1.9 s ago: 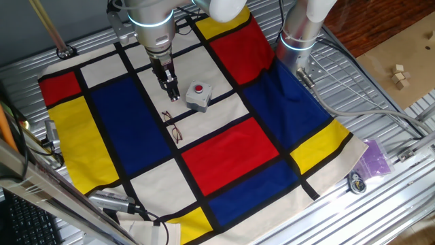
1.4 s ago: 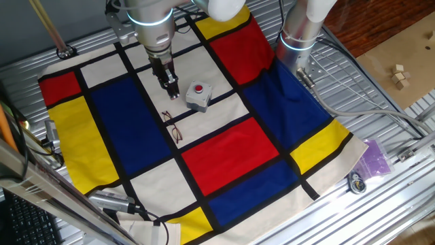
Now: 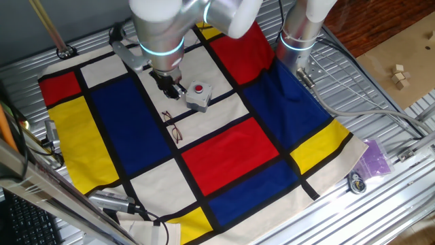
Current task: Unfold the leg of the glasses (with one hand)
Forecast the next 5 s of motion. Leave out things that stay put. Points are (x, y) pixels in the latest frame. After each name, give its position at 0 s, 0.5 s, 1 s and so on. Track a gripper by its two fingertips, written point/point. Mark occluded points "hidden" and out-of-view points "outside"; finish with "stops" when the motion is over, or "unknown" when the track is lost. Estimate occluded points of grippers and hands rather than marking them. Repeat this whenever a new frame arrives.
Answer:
gripper: (170, 96)/(170, 96) (171, 100)/(171, 100) (173, 105)/(173, 105) (174, 110)/(174, 110) (175, 115)/(175, 115) (177, 119)/(177, 119) (179, 122)/(179, 122) stops

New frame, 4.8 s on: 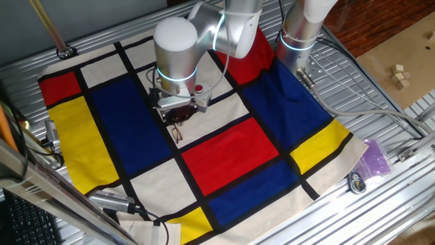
gripper: (180, 124)/(180, 124) (180, 125)/(180, 125) (179, 126)/(179, 126) (178, 130)/(178, 130) (178, 132)/(178, 132) stops

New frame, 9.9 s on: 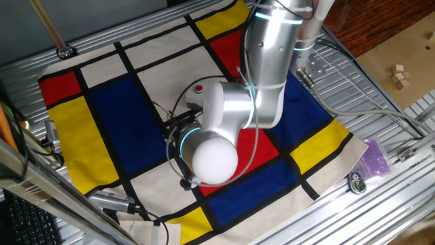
gripper: (175, 125)/(175, 125) (175, 125)/(175, 125) (175, 125)/(174, 125) (174, 126)/(173, 126) (173, 127)/(173, 127) (176, 125)/(171, 128) (179, 121)/(169, 128) (180, 116)/(169, 122) (175, 106)/(165, 112) (174, 100)/(163, 105) (173, 98)/(162, 102)

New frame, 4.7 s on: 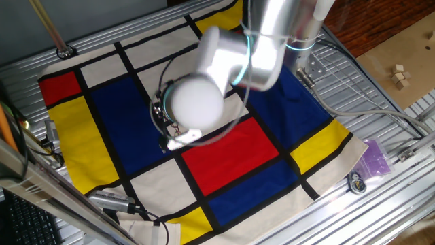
gripper: (174, 100)/(163, 104) (171, 99)/(159, 103) (168, 102)/(157, 104) (169, 105)/(158, 106) (170, 111)/(158, 112) (173, 112)/(162, 113) (173, 114)/(165, 116) (175, 116)/(169, 116) stops

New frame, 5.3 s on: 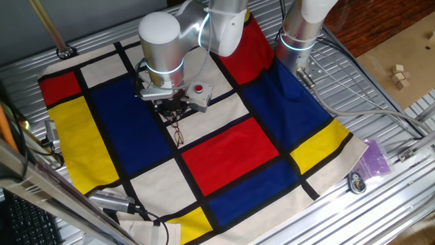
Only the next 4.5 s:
brown-framed glasses: (174, 129) (173, 129) (173, 129) (172, 129) (171, 128) (170, 128) (169, 127) (168, 127) (165, 128) (162, 129)
gripper: (177, 118)/(172, 119) (174, 118)/(174, 118) (174, 117)/(174, 117) (173, 117)/(173, 117) (173, 117)/(173, 117) (173, 117)/(172, 117) (171, 118)/(171, 118) (169, 120)/(169, 120) (166, 120)/(166, 120) (163, 120)/(163, 120)

